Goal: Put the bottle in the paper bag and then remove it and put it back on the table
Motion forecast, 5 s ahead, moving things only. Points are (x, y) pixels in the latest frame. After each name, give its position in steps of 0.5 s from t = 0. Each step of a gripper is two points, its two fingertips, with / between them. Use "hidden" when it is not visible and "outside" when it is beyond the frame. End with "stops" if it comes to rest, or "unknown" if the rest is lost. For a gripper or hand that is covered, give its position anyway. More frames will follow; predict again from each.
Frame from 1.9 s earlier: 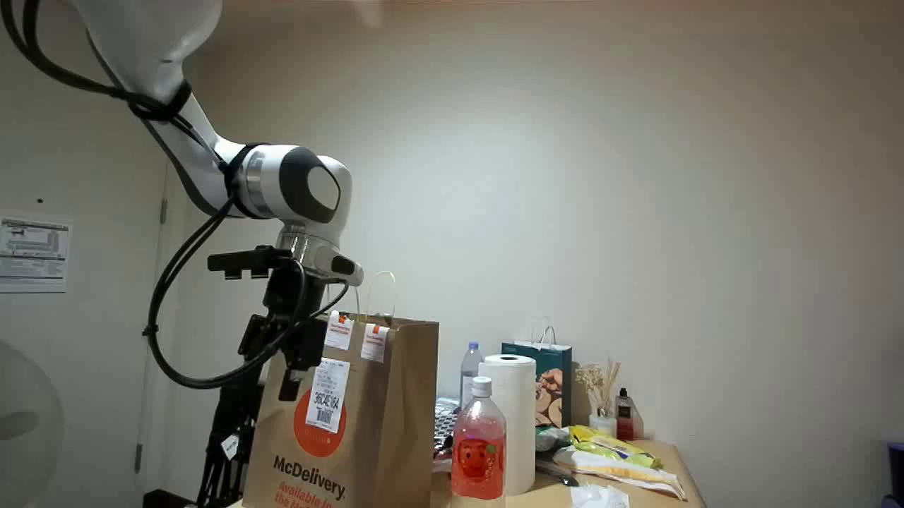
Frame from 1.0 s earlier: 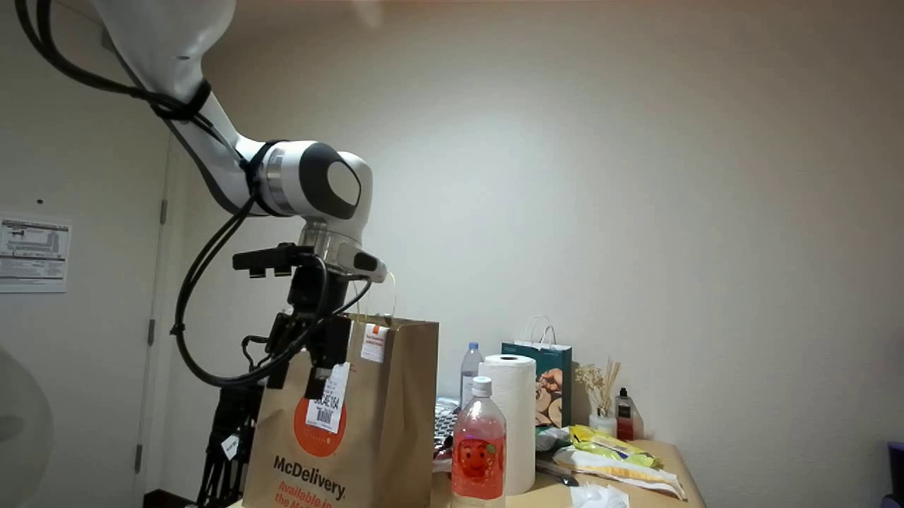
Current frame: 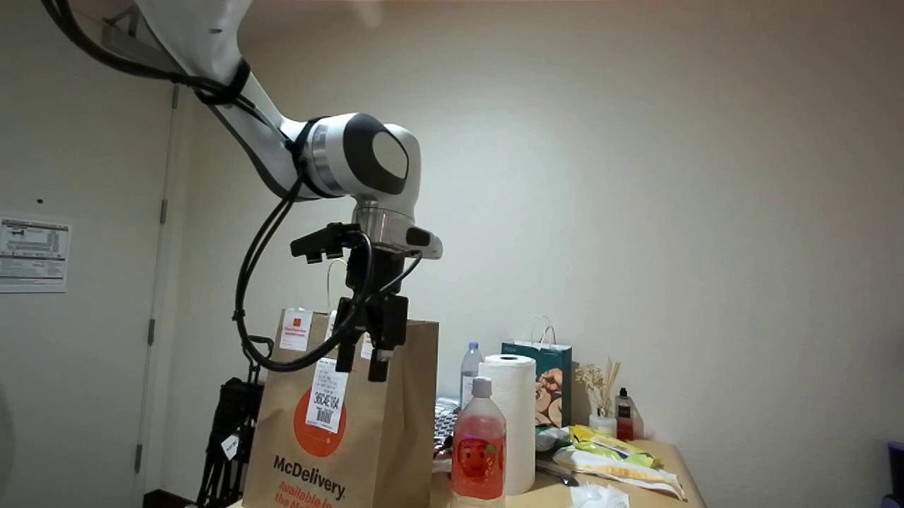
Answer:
clear plastic bottle with red label: (479, 484) (479, 484) (479, 484) (479, 484) (479, 484) (479, 484) (479, 484) (481, 483) (481, 471) (474, 427) (470, 380)
gripper: (375, 382)/(345, 374) (429, 383)/(399, 374) (438, 391)/(406, 381) (489, 391)/(443, 388) (495, 389)/(451, 385) (507, 396)/(462, 391) (499, 402)/(460, 398) (491, 403)/(470, 401) (490, 398)/(471, 396) (477, 320)/(460, 319) (475, 302)/(458, 302)

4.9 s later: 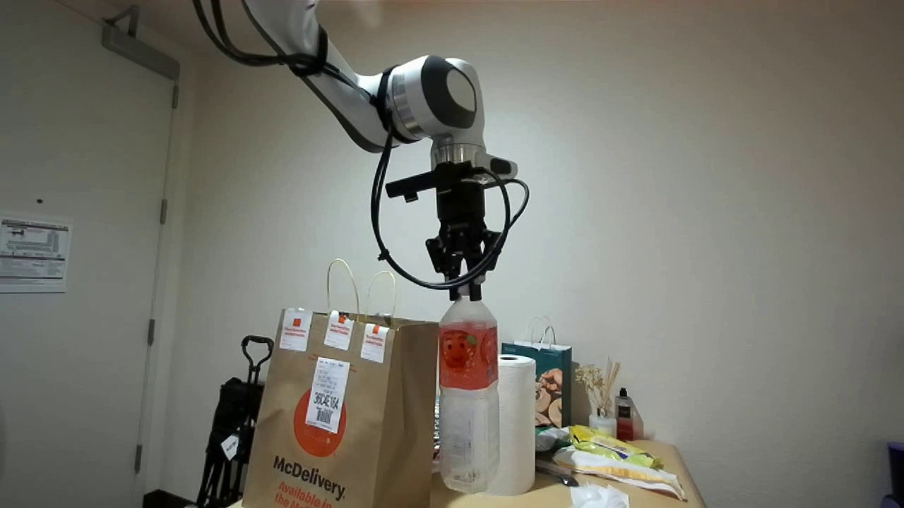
clear plastic bottle with red label: (469, 395) (471, 339) (451, 268) (435, 252) (398, 236) (368, 246) (368, 280) (384, 313) (390, 335) (390, 350) (390, 365)
gripper: (475, 301)/(458, 301) (474, 269)/(457, 270) (447, 194)/(431, 197) (439, 180)/(423, 184) (394, 164)/(379, 167) (365, 179)/(349, 180) (376, 211)/(361, 212) (398, 252)/(383, 252) (399, 257)/(384, 258) (398, 290)/(383, 290) (397, 302)/(382, 302)

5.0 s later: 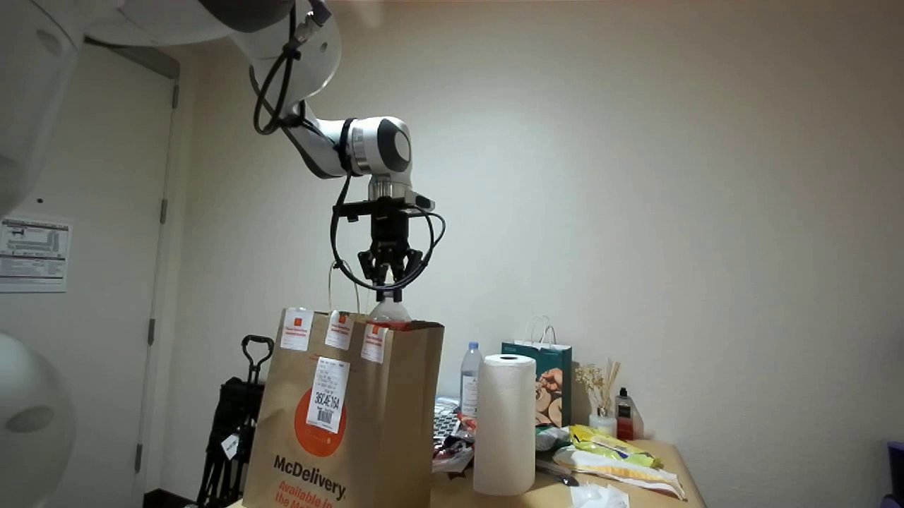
clear plastic bottle with red label: (390, 365) (383, 341) (387, 303) (394, 261) (420, 223) (436, 215) (453, 241) (459, 270) (464, 302) (474, 329) (484, 357)
gripper: (397, 302)/(382, 302) (393, 289)/(379, 289) (390, 216)/(375, 219) (394, 197)/(379, 201) (408, 154)/(393, 160) (424, 122)/(410, 130) (450, 167)/(436, 171) (455, 199)/(442, 203) (463, 221)/(450, 225) (480, 260)/(466, 263) (483, 267)/(469, 270)

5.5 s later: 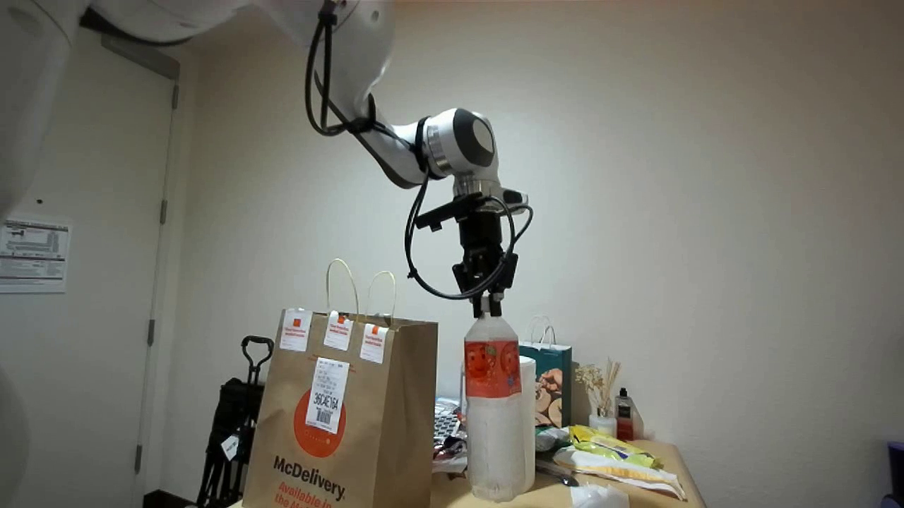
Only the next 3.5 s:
clear plastic bottle with red label: (494, 405) (496, 426) (507, 448) (524, 469) (535, 477) (540, 480) stops
gripper: (496, 316)/(482, 318) (500, 337)/(485, 337) (506, 355)/(491, 356) (529, 389)/(514, 388) (537, 391)/(521, 389) (550, 398)/(520, 394) (553, 388)/(509, 385) (553, 323)/(511, 334)

